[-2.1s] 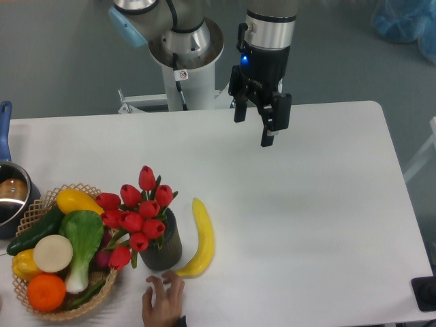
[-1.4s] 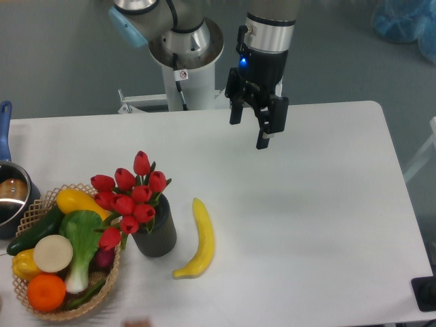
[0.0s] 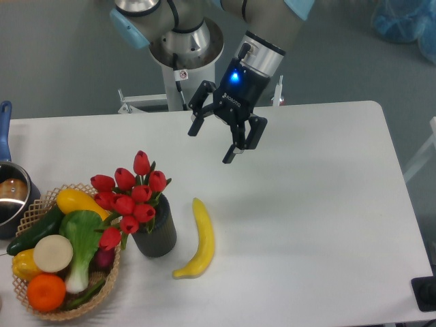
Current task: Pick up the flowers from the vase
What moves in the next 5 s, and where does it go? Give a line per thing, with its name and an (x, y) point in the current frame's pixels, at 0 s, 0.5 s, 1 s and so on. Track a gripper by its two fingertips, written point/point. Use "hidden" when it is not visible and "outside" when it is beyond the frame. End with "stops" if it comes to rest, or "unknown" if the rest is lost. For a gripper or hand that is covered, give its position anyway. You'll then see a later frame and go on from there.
gripper: (224, 162)/(191, 137) (217, 172)/(184, 145) (197, 176)/(165, 145) (199, 194)/(170, 163) (180, 208)/(155, 175) (166, 210)/(144, 176) (157, 214)/(136, 180) (157, 220)/(137, 185) (153, 222)/(133, 187) (144, 223)/(129, 194) (141, 221)/(129, 197)

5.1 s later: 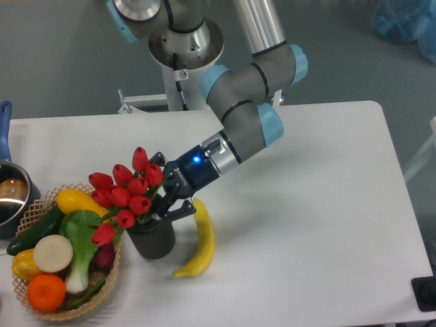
red tulip bouquet: (127, 196) (128, 196) (130, 191) (130, 186) (126, 175) (121, 162) (117, 143) (113, 126) (148, 132) (183, 140) (195, 139)
gripper: (141, 220)/(129, 198) (142, 220)/(130, 199) (145, 219)/(133, 198) (144, 213)/(130, 191) (136, 201)/(121, 177) (135, 196)/(118, 171) (133, 181)/(114, 154) (121, 160)/(102, 131) (162, 169)/(140, 141) (196, 177)/(173, 150) (208, 173)/(185, 147)

